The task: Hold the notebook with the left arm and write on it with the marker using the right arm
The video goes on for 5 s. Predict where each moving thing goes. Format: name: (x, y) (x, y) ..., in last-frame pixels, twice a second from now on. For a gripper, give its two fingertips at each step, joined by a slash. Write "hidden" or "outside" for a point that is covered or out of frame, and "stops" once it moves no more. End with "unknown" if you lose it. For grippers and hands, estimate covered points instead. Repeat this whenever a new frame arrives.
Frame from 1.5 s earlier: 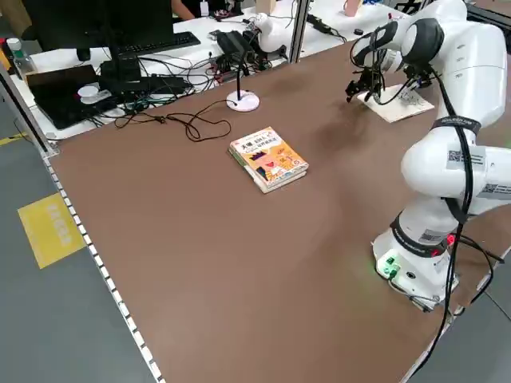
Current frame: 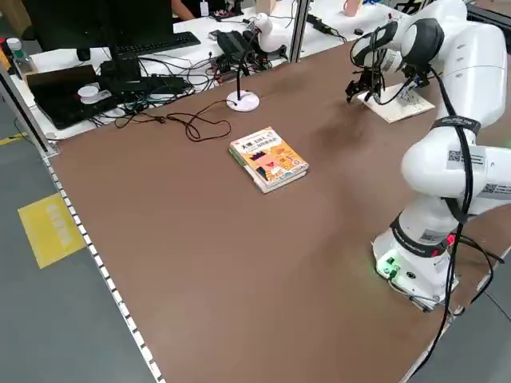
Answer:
marker pen: (408, 86) hidden hidden hidden hidden hidden hidden hidden (430, 65) stops
left gripper: (349, 101)/(366, 101) (349, 100)/(366, 99) (348, 98)/(366, 97) (348, 95)/(365, 94) (346, 85)/(364, 84) (343, 72)/(361, 69) (340, 58)/(358, 54) (336, 46)/(354, 42) (330, 36)/(348, 33) (318, 28)/(339, 27) (309, 26)/(331, 27)
right gripper: (406, 85)/(413, 88) (410, 76)/(417, 79) (414, 68)/(421, 71) (418, 59)/(426, 61) (423, 53)/(431, 56) (428, 55)/(436, 58) (432, 56)/(440, 60) (433, 60)/(440, 63) (427, 65)/(434, 68) (428, 67)/(437, 63) (424, 61)/(434, 57)

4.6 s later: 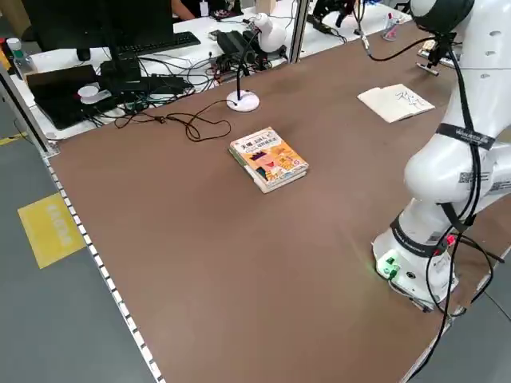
left gripper: (316, 26)/(338, 26) (307, 26)/(329, 27) (299, 26)/(322, 28) (295, 25)/(320, 26) (291, 24)/(317, 24) (288, 25)/(314, 24) (281, 27)/(308, 24) (275, 30)/(303, 25) (275, 22)/(303, 17) stops
right gripper: (428, 67)/(438, 62) (423, 60)/(434, 56) (419, 54)/(430, 50) outside outside outside outside outside outside outside outside

